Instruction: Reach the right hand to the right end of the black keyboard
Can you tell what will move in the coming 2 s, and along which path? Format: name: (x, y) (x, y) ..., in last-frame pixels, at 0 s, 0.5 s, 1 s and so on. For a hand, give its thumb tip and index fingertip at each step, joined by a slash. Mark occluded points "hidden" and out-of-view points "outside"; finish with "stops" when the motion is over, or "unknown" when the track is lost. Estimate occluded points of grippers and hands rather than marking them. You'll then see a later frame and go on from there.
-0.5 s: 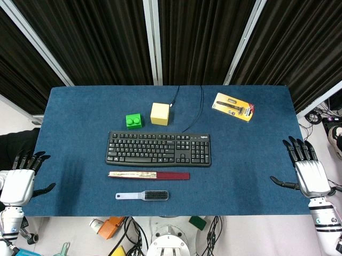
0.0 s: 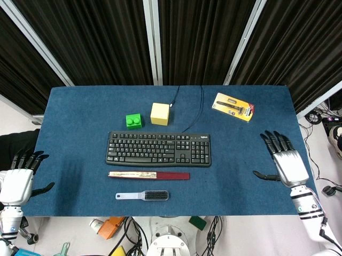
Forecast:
right robot hand: (253, 171)/(260, 134) (225, 146)/(214, 132) (199, 145)/(190, 134) (197, 144)/(189, 134) (199, 142)/(191, 131)

